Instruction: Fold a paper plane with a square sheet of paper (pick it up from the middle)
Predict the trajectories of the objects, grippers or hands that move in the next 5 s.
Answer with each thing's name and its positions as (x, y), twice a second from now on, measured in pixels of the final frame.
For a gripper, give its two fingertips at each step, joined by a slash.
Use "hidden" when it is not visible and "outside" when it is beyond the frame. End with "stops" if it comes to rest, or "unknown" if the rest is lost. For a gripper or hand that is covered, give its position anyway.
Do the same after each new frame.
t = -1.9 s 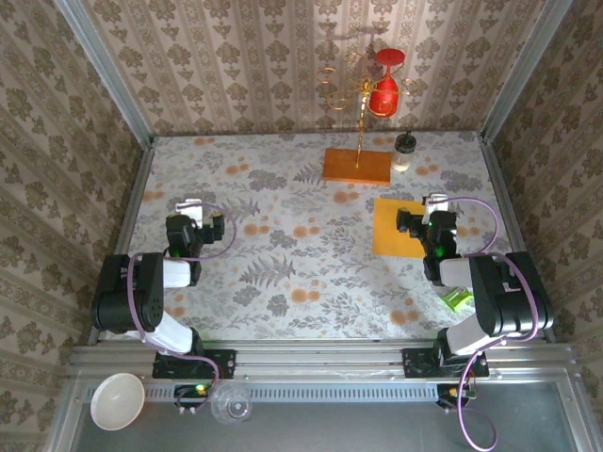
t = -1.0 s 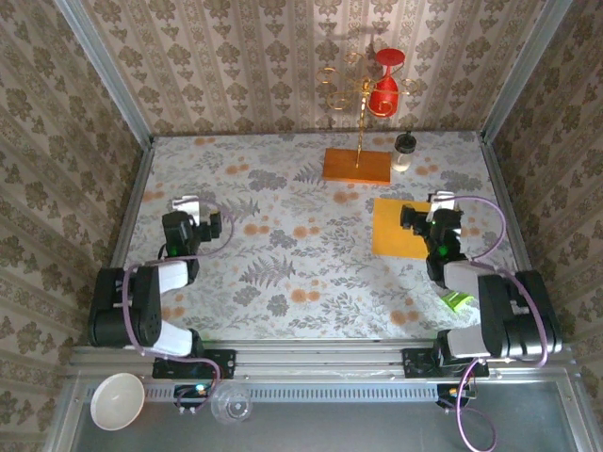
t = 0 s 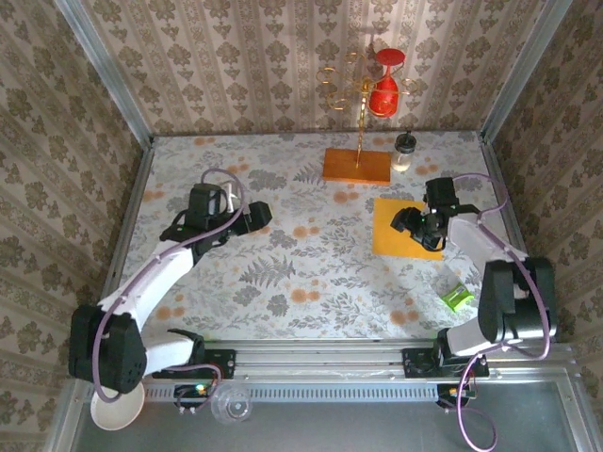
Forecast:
orange square paper sheet: (406, 229) (406, 229) (404, 230) (350, 255) (330, 264) (321, 268) (313, 269) (309, 269) (307, 264) (301, 260) (294, 256)
robot's left gripper: (241, 221)/(267, 212) (266, 226)/(290, 215) (270, 224)/(293, 213) (264, 226)/(285, 212) (263, 236)/(280, 225) (289, 260)/(299, 255) (284, 255)/(294, 250) (282, 253)/(295, 246) (285, 265)/(293, 260) (286, 263)/(294, 257) (281, 259)/(294, 247)
robot's right gripper: (398, 226)/(417, 237) (396, 213)/(409, 221) (398, 216)/(411, 224) (347, 240)/(362, 246) (314, 242)/(328, 248) (324, 240)/(336, 242) (325, 242)/(338, 246) (332, 245)/(344, 250) (332, 265)/(340, 268) (325, 260)/(331, 262) (306, 255)/(313, 258)

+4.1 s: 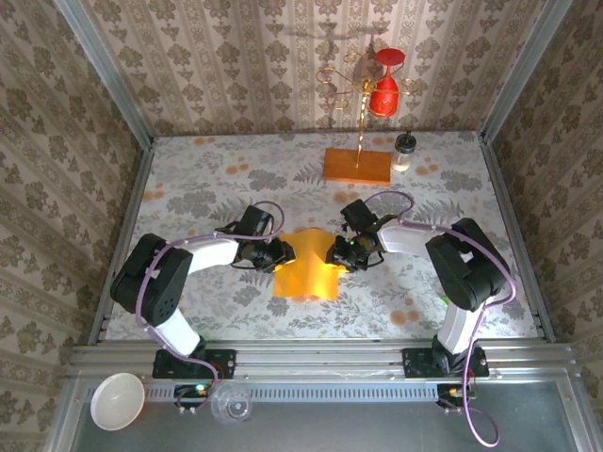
orange square paper sheet: (306, 263) (299, 259) (292, 255) (286, 256) (285, 257) (284, 261) (291, 245) (299, 232) (301, 227) (323, 211) (341, 207)
robot's left gripper: (286, 264)/(293, 259) (284, 263)/(293, 257) (281, 259)/(294, 246) (275, 262)/(292, 247) (273, 261)/(292, 248) (277, 262)/(287, 255) (281, 244)/(286, 240) (288, 229)/(292, 226) (285, 228)/(289, 224) (251, 230)/(262, 216) (240, 237)/(255, 221)
robot's right gripper: (330, 264)/(337, 267) (321, 258)/(328, 261) (303, 255)/(309, 258) (297, 256)/(303, 259) (297, 256)/(303, 259) (299, 255)/(305, 258) (316, 235)/(327, 241) (302, 224)/(313, 232) (304, 224)/(305, 225) (338, 202)/(339, 203) (338, 197)/(339, 197)

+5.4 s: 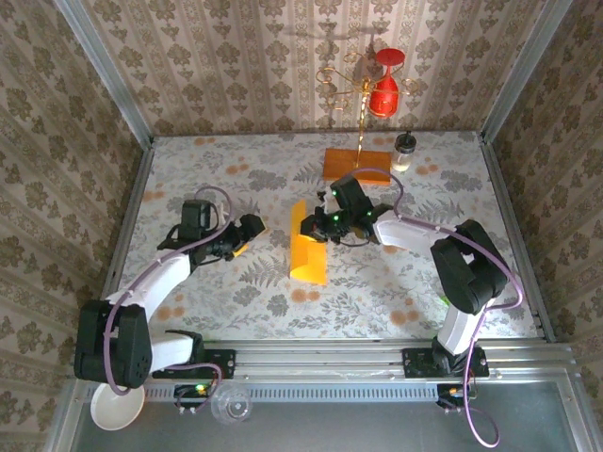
orange square paper sheet: (307, 246) (329, 254) (314, 248) (314, 250) (325, 253) (328, 254) stops
robot's left gripper: (248, 243)/(265, 228) (272, 256)/(292, 245) (272, 250)/(291, 237) (277, 253)/(297, 242) (275, 256)/(294, 245) (281, 259)/(301, 249) (304, 256)/(318, 251) (310, 258)/(322, 253) (310, 258)/(321, 255) stops
robot's right gripper: (300, 231)/(300, 232) (314, 245)/(314, 245) (304, 234)/(305, 234) (306, 240)/(306, 240) (318, 245)/(318, 245) (325, 253)/(326, 253) (329, 253)/(330, 253) (334, 254)/(335, 255) (336, 253)/(340, 254) (358, 232)/(368, 237) (352, 248)/(361, 252)

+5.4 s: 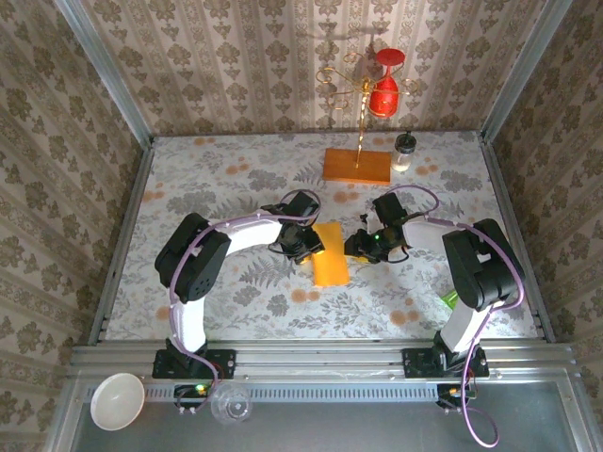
robot's left gripper: (308, 261)/(318, 255) (308, 261)/(319, 255) (308, 262)/(319, 254) (308, 262)/(319, 254) (308, 262)/(319, 254) (310, 254)/(323, 246) (328, 239)/(332, 238) (330, 253)/(331, 252) (324, 254)/(324, 254) (304, 249)/(305, 249) (319, 245)/(320, 244)
robot's right gripper: (346, 254)/(355, 257) (345, 252)/(354, 255) (344, 242)/(352, 245) (338, 245)/(344, 247) (335, 253)/(339, 254) stops

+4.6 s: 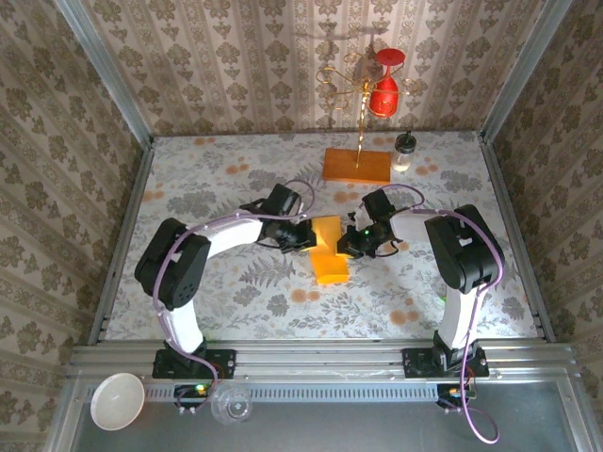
robot's left gripper: (314, 245)/(315, 245) (315, 244)/(316, 244) (315, 233)/(316, 233) (315, 233)/(315, 233) (301, 220)/(302, 220) (315, 225)/(315, 225) (293, 215)/(293, 215) (326, 253)/(326, 253) (309, 261)/(309, 261) (333, 252)/(334, 252) (319, 272)/(320, 271)

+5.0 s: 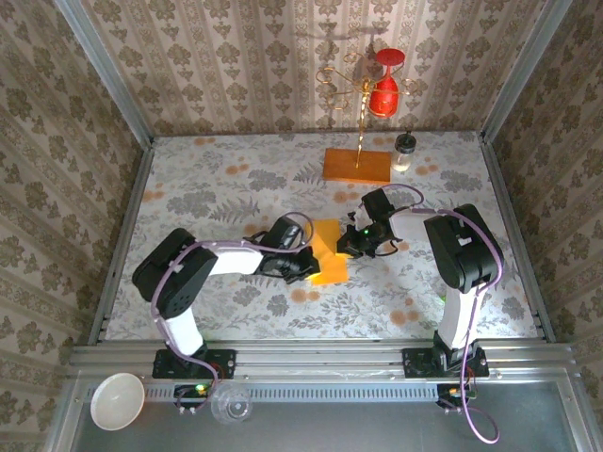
orange square paper sheet: (326, 251) (326, 251) (326, 251) (326, 251) (310, 252) stops
robot's left gripper: (318, 272)/(319, 272) (313, 259)/(314, 259) (321, 277)/(321, 277) (299, 291)/(300, 291) (284, 261)/(289, 257) (302, 244)/(308, 241) (299, 246)/(305, 243) (300, 246)/(305, 242) (301, 246)/(306, 242) (301, 246)/(306, 242) (305, 232)/(310, 229)
robot's right gripper: (339, 257)/(339, 258) (339, 257)/(339, 258) (339, 257)/(339, 258) (338, 257)/(339, 257) (321, 254)/(322, 254) (332, 246)/(341, 250) (337, 264)/(347, 269) (328, 271)/(336, 276) (325, 271)/(329, 275) (327, 271)/(330, 272) (332, 269)/(333, 270)

